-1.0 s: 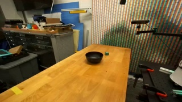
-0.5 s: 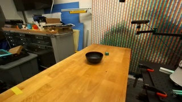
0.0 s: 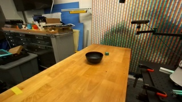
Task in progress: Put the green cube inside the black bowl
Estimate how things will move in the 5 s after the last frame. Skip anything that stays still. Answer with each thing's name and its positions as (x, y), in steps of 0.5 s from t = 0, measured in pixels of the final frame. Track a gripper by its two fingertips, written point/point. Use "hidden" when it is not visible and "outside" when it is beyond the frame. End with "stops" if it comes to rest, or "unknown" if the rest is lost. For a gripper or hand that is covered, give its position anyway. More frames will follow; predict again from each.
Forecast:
gripper: (122, 2)/outside (119, 6)/(121, 2) (116, 11)/(120, 10) (112, 23)/(114, 24) (110, 32)/(112, 35) (109, 39)/(111, 42) (107, 43)/(109, 46) (105, 44)/(107, 48) (105, 46)/(107, 49) (106, 48)/(108, 51) (107, 50)/(109, 53)

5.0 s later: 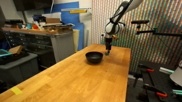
green cube: (107, 54) (107, 54) (107, 54) (106, 52) (105, 50) (104, 48) (100, 46) (96, 48) (96, 53) (97, 57) (97, 57)
gripper: (107, 50)/(109, 53) (107, 51)/(109, 54) (106, 52)/(107, 55) (106, 53)/(107, 55) (106, 52)/(106, 54) (103, 47)/(104, 49) (99, 45)/(100, 46) (95, 47)/(96, 49) (95, 53)/(96, 54) (95, 56)/(97, 59) (91, 52)/(93, 56)

